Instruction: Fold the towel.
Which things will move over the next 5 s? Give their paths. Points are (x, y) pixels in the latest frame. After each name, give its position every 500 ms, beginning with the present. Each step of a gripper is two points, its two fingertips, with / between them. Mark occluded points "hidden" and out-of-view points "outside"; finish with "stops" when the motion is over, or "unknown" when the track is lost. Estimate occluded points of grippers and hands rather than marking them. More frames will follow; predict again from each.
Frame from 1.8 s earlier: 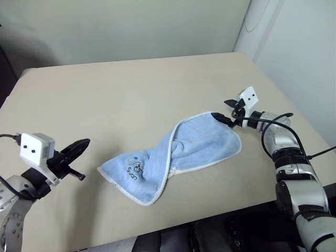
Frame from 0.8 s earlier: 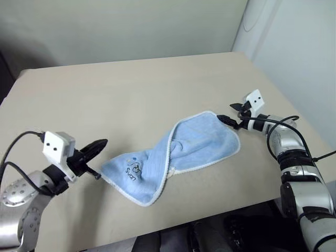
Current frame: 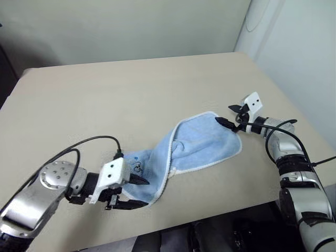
light blue towel: (174, 155) (174, 155) (174, 154) (175, 153) (175, 151) (172, 144) (168, 137) (166, 119) (166, 109) (171, 128) (175, 138)
left gripper: (150, 183)/(149, 204) (151, 191)/(148, 212) (151, 197)/(151, 203) (152, 186)/(153, 188) (149, 174)/(150, 177) (131, 145)/(132, 147) (109, 111)/(111, 112) (91, 91)/(92, 92) (87, 93)/(88, 95) (94, 121)/(96, 122) (105, 129)/(106, 130)
right gripper: (228, 107)/(215, 118) (230, 109)/(217, 120) (224, 105)/(211, 116) (219, 113)/(207, 123) (219, 112)/(205, 120) (219, 108)/(210, 113) (220, 104)/(217, 107) (230, 96)/(229, 97) (241, 96)/(240, 97) (240, 115)/(238, 117) (236, 124)/(234, 126)

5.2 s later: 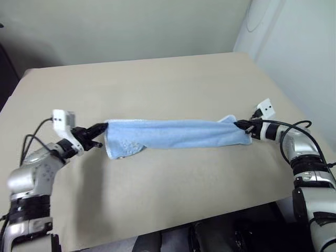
light blue towel: (176, 135) (177, 136) (177, 136) (177, 136) (177, 136) (177, 137) (177, 138) (177, 138) (172, 139) (169, 139) (175, 138)
left gripper: (107, 123)/(109, 124) (102, 128)/(109, 128) (91, 130)/(107, 130) (103, 148)/(114, 152) (111, 153)/(118, 155) (110, 151)/(112, 152) (106, 152)/(107, 153) (85, 152)/(94, 152) (89, 142)/(99, 143) (109, 139)/(118, 142) (120, 146)/(129, 151)
right gripper: (235, 122)/(234, 123) (242, 119)/(235, 122) (251, 114)/(238, 121) (252, 126)/(242, 132) (249, 137)/(243, 141) (247, 138)/(245, 140) (246, 135)/(244, 137) (253, 136)/(250, 137) (240, 141)/(234, 134) (232, 141)/(224, 127) (231, 133)/(228, 129)

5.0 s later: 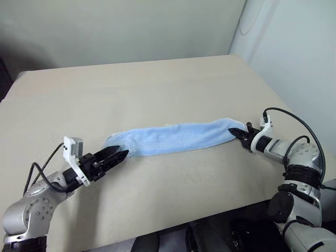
light blue towel: (175, 138) (188, 134) (178, 138) (169, 141) (168, 141) (168, 141) (168, 141) (173, 139) (180, 137) (191, 134) (196, 135)
left gripper: (120, 146)/(129, 151) (125, 149)/(134, 154) (127, 149)/(137, 154) (129, 149)/(138, 154) (115, 138)/(124, 140) (118, 156)/(123, 150) (117, 164)/(121, 152) (128, 153)/(132, 139) (149, 139)/(151, 135) (178, 128)/(179, 127) (194, 124)/(196, 126)
right gripper: (231, 133)/(228, 129) (244, 122)/(242, 121) (215, 129)/(212, 134) (188, 136)/(184, 146) (187, 124)/(186, 144) (194, 108)/(188, 125) (196, 104)/(189, 120) (196, 102)/(190, 118) (205, 104)/(198, 119) (220, 110)/(211, 123) (231, 109)/(221, 119)

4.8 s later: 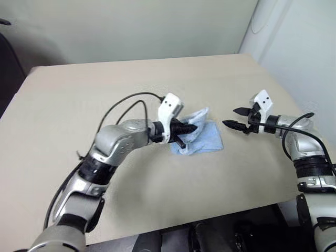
light blue towel: (196, 134) (196, 135) (196, 136) (197, 137) (197, 137) (197, 137) (194, 137) (237, 119) (272, 112) (269, 115) (265, 118)
left gripper: (196, 126)/(197, 128) (190, 121)/(194, 124) (183, 116)/(190, 119) (185, 133)/(186, 134) (169, 108)/(170, 109) (136, 126)/(138, 127) (132, 128)/(133, 129) (139, 128)/(140, 129) (144, 127)/(145, 128) (130, 126)/(131, 127) (116, 124)/(117, 125)
right gripper: (233, 110)/(222, 121) (230, 107)/(221, 116) (227, 105)/(219, 111) (209, 126)/(207, 128) (219, 121)/(216, 125) (211, 130)/(209, 130) (202, 138)/(201, 138) (245, 118)/(244, 117) (279, 109)/(276, 109) (264, 103)/(256, 106) (250, 96)/(235, 103)

